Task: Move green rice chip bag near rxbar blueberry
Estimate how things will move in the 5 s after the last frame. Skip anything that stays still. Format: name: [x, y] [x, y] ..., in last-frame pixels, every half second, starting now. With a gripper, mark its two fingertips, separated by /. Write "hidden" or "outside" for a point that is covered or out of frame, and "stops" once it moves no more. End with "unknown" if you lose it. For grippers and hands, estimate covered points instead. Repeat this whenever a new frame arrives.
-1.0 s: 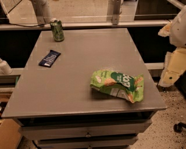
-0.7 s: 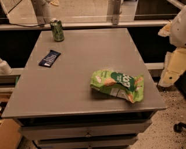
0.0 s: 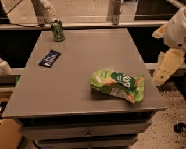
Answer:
green rice chip bag: [117, 85] [117, 85] [117, 85] [117, 85] [117, 85] [110, 78] [103, 70] [96, 63] [90, 56] [86, 49] [83, 48]
robot gripper: [155, 84]/[153, 36] [138, 87]/[140, 44] [126, 95]/[129, 53] [121, 97]/[125, 62] [116, 91]/[118, 72] [110, 79]/[111, 66] [104, 68]/[104, 61] [98, 59]/[97, 55] [92, 52]/[91, 49] [87, 46]/[87, 42] [83, 45]/[83, 42]

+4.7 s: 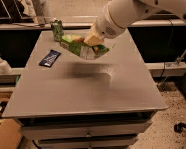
green rice chip bag: [85, 47] [81, 49] [78, 50] [75, 52] [74, 52] [74, 51] stops
robot gripper: [86, 44]/[85, 40] [82, 46]/[81, 42] [78, 48]/[77, 45] [74, 50]/[74, 46] [72, 52]/[72, 48] [72, 57]/[73, 44] [71, 63]/[75, 39] [71, 66]/[77, 35] [74, 62]/[83, 30] [81, 56]/[93, 24] [91, 52]/[108, 19]

